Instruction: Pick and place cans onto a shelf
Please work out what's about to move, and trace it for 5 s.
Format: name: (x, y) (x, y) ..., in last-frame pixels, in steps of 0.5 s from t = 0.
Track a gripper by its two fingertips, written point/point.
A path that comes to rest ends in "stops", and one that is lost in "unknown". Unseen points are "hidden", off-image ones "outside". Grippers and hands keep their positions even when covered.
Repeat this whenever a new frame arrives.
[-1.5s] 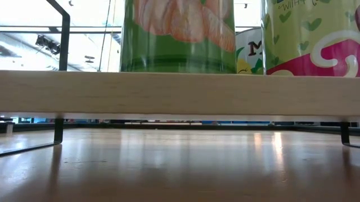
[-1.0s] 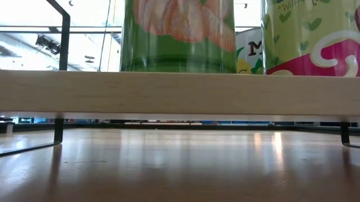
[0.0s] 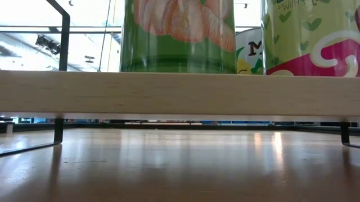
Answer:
green pears can: hidden hidden hidden hidden hidden hidden hidden hidden hidden (100, 4) (101, 17)

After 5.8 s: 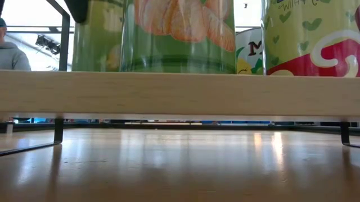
green pears can: (103, 37) (101, 39) (99, 41) (90, 44) (95, 34) (87, 20) (83, 26) (83, 31) (84, 38) (88, 42) (88, 42)
left gripper: (80, 22)/(133, 22) (73, 25)/(131, 25) (66, 28)/(130, 27) (55, 28)/(124, 28) (62, 11)/(128, 12) (48, 4)/(125, 4) (47, 5)/(123, 7) (48, 6)/(123, 9) (50, 7)/(124, 11) outside outside

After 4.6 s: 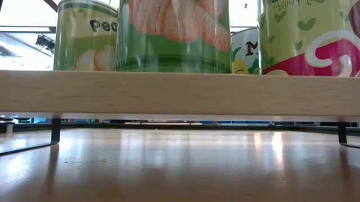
green pears can: (88, 42) (88, 42) (88, 42) (79, 37) (70, 36) (71, 38) (74, 40) (76, 41) (79, 42) stops
left gripper: outside outside outside (0, 16)/(123, 12) (0, 19)/(118, 13) (0, 25)/(103, 20) (0, 26)/(97, 21) (0, 27)/(93, 21) (0, 27)/(89, 20) (0, 14)/(62, 11) outside

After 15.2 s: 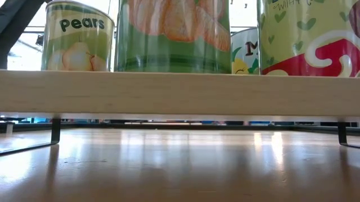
green peaches can: hidden hidden hidden hidden hidden hidden (17, 10) (19, 14) (22, 18) (24, 20) (24, 20)

